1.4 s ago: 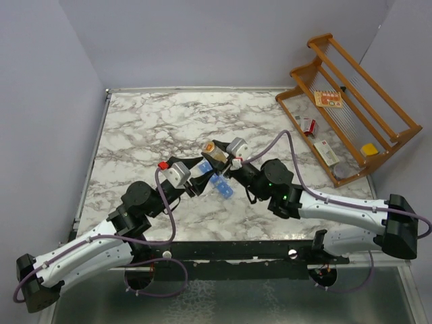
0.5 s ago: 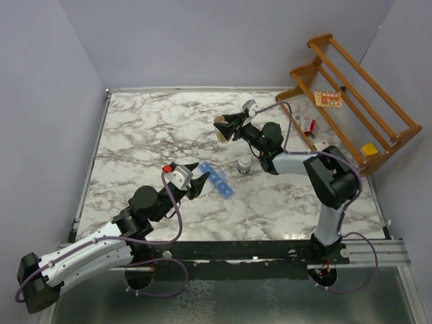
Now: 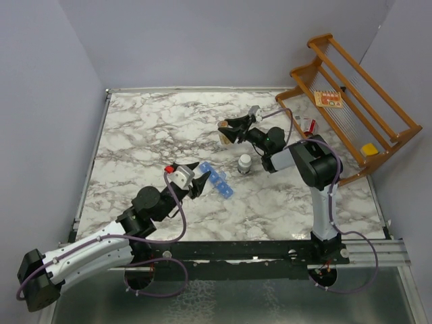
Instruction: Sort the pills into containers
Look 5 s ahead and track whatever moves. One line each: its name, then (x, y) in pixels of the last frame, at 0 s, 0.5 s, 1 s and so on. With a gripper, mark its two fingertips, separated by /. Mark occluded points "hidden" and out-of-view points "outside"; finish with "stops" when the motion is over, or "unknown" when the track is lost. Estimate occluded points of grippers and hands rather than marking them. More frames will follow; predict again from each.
clear pill bottle with orange contents: (223, 132) (229, 132) (235, 131) (240, 130) (240, 130) (239, 130) (238, 132) (236, 137) (233, 139) (230, 136) (229, 137)
robot's left gripper: (201, 163)/(210, 171) (204, 164)/(213, 172) (205, 164)/(214, 171) (206, 164)/(215, 172) (206, 163)/(214, 171) (211, 167)/(217, 172) (193, 154)/(211, 164) (217, 142)/(230, 156) (218, 137)/(230, 150) (219, 137)/(231, 150) (221, 134)/(233, 146)
robot's right gripper: (220, 127)/(224, 121) (234, 118)/(239, 113) (234, 123)/(239, 118) (236, 124)/(241, 119) (237, 127)/(242, 123) (237, 126)/(242, 122) (234, 124)/(237, 119) (231, 131)/(233, 127) (229, 131)/(230, 127) (224, 127)/(225, 121) (223, 130)/(224, 124)

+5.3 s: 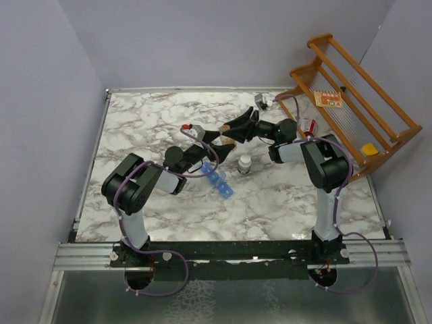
clear pill bottle with orange contents: (228, 138) (227, 138) (227, 138) (227, 138) (229, 139) (223, 140) (204, 136) (201, 126) (201, 126) (201, 126) (203, 130)
robot's left gripper: (223, 132)/(234, 143) (224, 134)/(233, 143) (226, 134)/(233, 141) (226, 134)/(233, 141) (228, 136)/(234, 143) (221, 137)/(229, 144) (201, 135)/(210, 140) (197, 125)/(207, 128) (197, 123)/(206, 126) (197, 124)/(206, 126) (197, 129)/(207, 130)
robot's right gripper: (222, 133)/(223, 126) (221, 133)/(221, 126) (221, 133)/(222, 126) (221, 133)/(222, 126) (220, 138)/(221, 123) (224, 135)/(227, 114) (240, 129)/(253, 107) (246, 135)/(261, 115) (246, 136)/(261, 115) stops

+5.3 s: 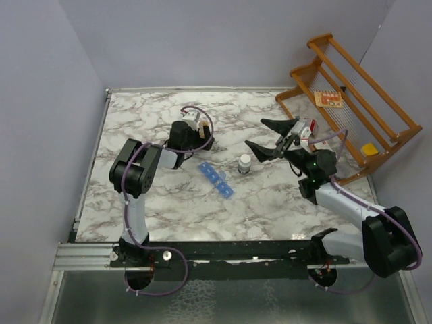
robot's left gripper: (196, 136)/(212, 139) (191, 142)/(209, 144) (178, 147)/(198, 150) (182, 158)/(190, 159) (184, 159)/(190, 161) (185, 160)/(191, 162) (186, 161)/(191, 163) (202, 166)/(205, 167) (206, 167)/(209, 168) (212, 170)/(214, 171) (215, 172)/(217, 173)
robot's right gripper: (247, 140)/(261, 119) (247, 140)/(262, 120) (243, 147)/(249, 140) (232, 160)/(232, 159) (224, 163)/(225, 162) (223, 166)/(224, 165) (225, 169)/(225, 169) (223, 173)/(224, 172) (219, 176)/(220, 175) stops

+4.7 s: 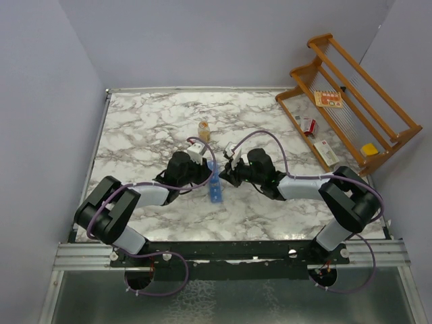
robot's left gripper: (212, 172)/(213, 173) (216, 173)/(218, 173) (218, 171)/(220, 172) (216, 171)/(217, 171) (215, 170)/(216, 171) (213, 169)/(215, 169) (214, 169)/(215, 169) (214, 168)/(215, 169) (214, 168)/(215, 169) (208, 159)/(214, 161) (192, 161)/(196, 161)
robot's right gripper: (219, 176)/(219, 175) (219, 176)/(219, 175) (220, 177)/(221, 176) (222, 180)/(223, 179) (222, 178)/(223, 178) (220, 181)/(220, 180) (214, 180)/(215, 179) (213, 182)/(214, 181) (210, 183)/(211, 183) (212, 178)/(214, 176) (210, 178)/(212, 175)

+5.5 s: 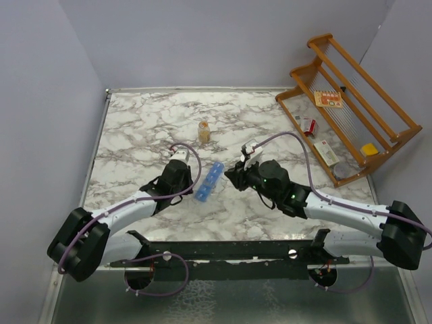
blue pill organizer: (209, 182) (212, 182) (217, 182) (217, 181) (217, 180) (217, 180) (217, 180) (217, 180) (218, 175) (222, 169) (223, 169)
robot's left gripper: (190, 183)/(193, 183) (199, 190)/(202, 190) (213, 196)/(216, 197) (215, 194)/(219, 195) (198, 185)/(204, 186) (187, 181)/(194, 181) (186, 180)/(193, 180) (185, 179)/(193, 179) (182, 177)/(191, 177) (189, 168)/(201, 169) (201, 167)/(209, 168)
robot's right gripper: (225, 172)/(228, 170) (232, 168)/(235, 166) (235, 174)/(241, 171) (234, 190)/(249, 181) (225, 196)/(239, 185) (215, 194)/(231, 180) (217, 198)/(232, 184) (220, 192)/(228, 186) (223, 191)/(230, 185) (228, 183)/(236, 176) (230, 183)/(238, 177)

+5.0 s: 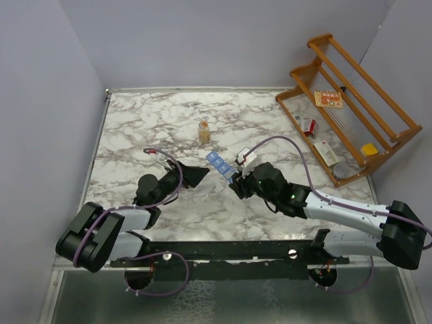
blue pill organizer: (223, 169) (221, 172) (220, 173) (219, 173) (219, 176) (219, 176) (220, 180) (218, 178) stops
robot's left gripper: (201, 167)/(209, 168) (207, 169)/(212, 168) (209, 165)/(211, 164) (209, 164)/(211, 164) (210, 166)/(211, 165) (210, 167)/(211, 166) (209, 168)/(210, 167) (206, 167)/(207, 165) stops
robot's right gripper: (230, 183)/(238, 177) (228, 186)/(235, 179) (226, 189)/(233, 182) (226, 189)/(233, 181) (223, 188)/(234, 176) (222, 186)/(234, 174) (246, 189)/(250, 186) (248, 210)/(251, 208) (247, 214)/(252, 213) (251, 212)/(256, 210) (248, 210)/(255, 208)

